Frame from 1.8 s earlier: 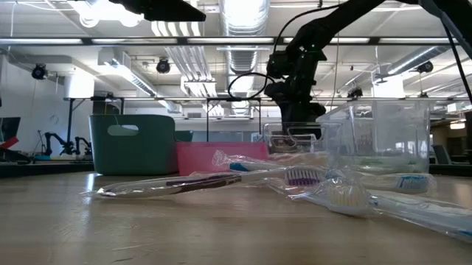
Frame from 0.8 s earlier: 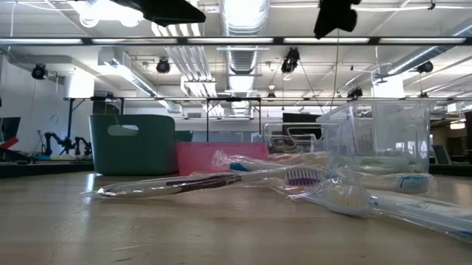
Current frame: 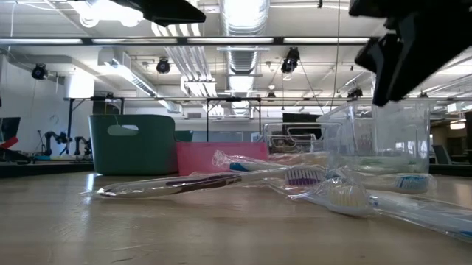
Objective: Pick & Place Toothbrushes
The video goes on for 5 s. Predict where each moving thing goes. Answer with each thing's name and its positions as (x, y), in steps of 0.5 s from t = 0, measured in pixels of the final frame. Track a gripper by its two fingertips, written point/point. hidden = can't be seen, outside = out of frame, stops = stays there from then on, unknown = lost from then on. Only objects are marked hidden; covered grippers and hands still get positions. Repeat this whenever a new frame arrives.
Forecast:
wrapped blue and white toothbrush: (326, 174) (326, 174) (326, 174) (329, 120) (331, 65) (325, 20) (280, 15) (267, 6) (263, 4) (263, 3) (267, 5)
robot's left gripper: (204, 19)/(202, 16) (204, 19)/(202, 17) (202, 24)/(201, 22) (202, 27)/(200, 25) (202, 28)/(202, 22) (221, 40)/(223, 28) (263, 11)/outside (267, 20)/outside (268, 20)/outside (269, 5)/(268, 1) (273, 6)/(273, 4)
robot's right gripper: (390, 94)/(379, 99) (422, 171)/(390, 167) (422, 206)/(394, 195) (415, 193)/(414, 193) (393, 83)/(392, 83) (345, 53)/(344, 52) (312, 22)/(312, 21) (306, 12)/(306, 12) (301, 9)/(301, 8) (301, 10)/(300, 9) outside

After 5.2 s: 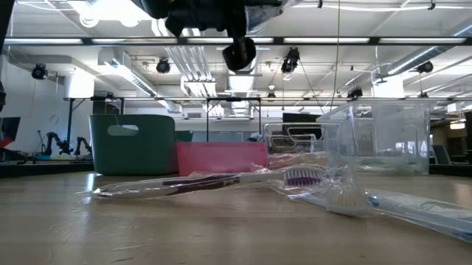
wrapped blue and white toothbrush: (268, 7) (293, 9) (296, 5) (298, 3) (298, 3) (312, 5) (347, 27) (361, 49) (348, 39) (347, 35) (354, 36)
robot's left gripper: (277, 10)/(276, 7) (293, 3)/(293, 2) outside outside outside outside (270, 16)/(276, 21) (282, 7)/(277, 32) (309, 5)/(300, 33) (317, 10)/(310, 28) (314, 22)/(313, 25)
robot's right gripper: outside outside outside outside outside outside (343, 27)/(343, 27) (346, 48)/(346, 49) (333, 32)/(333, 32) stops

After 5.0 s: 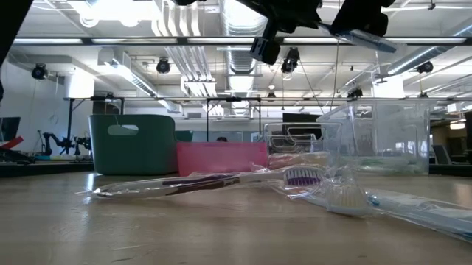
wrapped blue and white toothbrush: (354, 36) (301, 60) (248, 84) (224, 102) (223, 134) (224, 143) hidden hidden hidden hidden hidden
robot's left gripper: (314, 22)/(313, 25) (297, 32)/(296, 33) (228, 72)/(228, 73) (208, 97)/(208, 97) (209, 125)/(208, 125) (213, 134)/(211, 135) (220, 130)/(210, 134) (229, 102)/(221, 106) (236, 56)/(230, 57) (221, 38)/(215, 32) (214, 50)/(204, 39)
robot's right gripper: (332, 34)/(332, 35) (345, 26)/(347, 37) (358, 28)/(361, 42) (358, 31)/(363, 44) (357, 36)/(363, 47) (361, 46)/(367, 56) (363, 49)/(370, 59) stops

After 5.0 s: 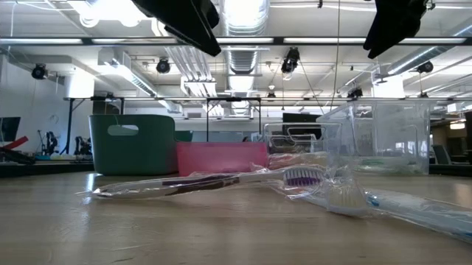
wrapped purple toothbrush: (207, 183) (207, 183) (206, 183) (208, 187) (196, 136) (184, 85) (172, 79) hidden hidden hidden hidden
wrapped pink toothbrush with yellow bristles: (319, 194) (319, 194) (319, 194) (319, 196) (320, 202) (321, 209) stops
robot's left gripper: (214, 50)/(204, 39) (206, 103)/(193, 96) (190, 177)/(173, 181) (183, 196)/(173, 199) (193, 123)/(190, 123) (175, 52)/(172, 53) (159, 78)/(157, 79) (150, 99)/(148, 100) (147, 130)/(145, 131) (154, 136)/(144, 137) (164, 110)/(154, 113)
robot's right gripper: (366, 50)/(370, 59) (365, 50)/(369, 57) (365, 50)/(369, 58) (364, 49)/(369, 58) (364, 49)/(368, 57) (364, 49)/(368, 57) (361, 47)/(369, 58) (356, 48)/(365, 55) (357, 49)/(364, 55) (359, 53)/(366, 58) (356, 48)/(364, 55)

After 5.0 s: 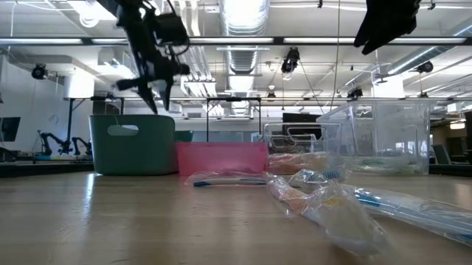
wrapped pink toothbrush with yellow bristles: (322, 211) (322, 211) (322, 211) (322, 211) (322, 211) (322, 211) (322, 211) (321, 211) (320, 210) (324, 206) (313, 43)
robot's left gripper: (164, 110)/(154, 113) (180, 73)/(172, 77) (198, 57)/(195, 56) (215, 78)/(204, 77) (200, 90)/(191, 92) (164, 56)/(155, 57) (154, 27)/(145, 27) (152, 30)/(143, 30) stops
robot's right gripper: (356, 48)/(364, 55) (349, 37)/(353, 48) (347, 25)/(346, 36) (350, 6)/(347, 21) outside/(333, 19) (256, 1)/(271, 25) (248, 101)/(274, 113) (253, 148)/(288, 157) (266, 208)/(294, 210) (261, 195)/(265, 196) (262, 63)/(263, 63)

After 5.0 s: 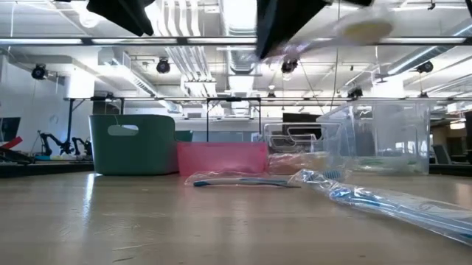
wrapped pink toothbrush with yellow bristles: (313, 43) (299, 27) (314, 28) (315, 53) (308, 78) (300, 103) (296, 129) (294, 149) (295, 154) stops
robot's left gripper: (150, 33)/(141, 33) (151, 32)/(142, 32) (150, 33)/(142, 33) (153, 32)/(146, 31) (159, 26)/(152, 26) (162, 25)/(156, 24) (167, 21)/(161, 21) (167, 21)/(161, 20) (167, 21)/(161, 20) (167, 21)/(161, 20) (186, 31)/(182, 29)
robot's right gripper: (262, 63)/(263, 63) (261, 29)/(261, 29) (296, 29)/(297, 29) (292, 59)/(293, 59) (290, 85)/(291, 85) (281, 107)/(282, 107) (282, 126)/(282, 126) (277, 140)/(277, 140) (274, 146)/(279, 146) (274, 121)/(281, 122) (291, 72)/(295, 75)

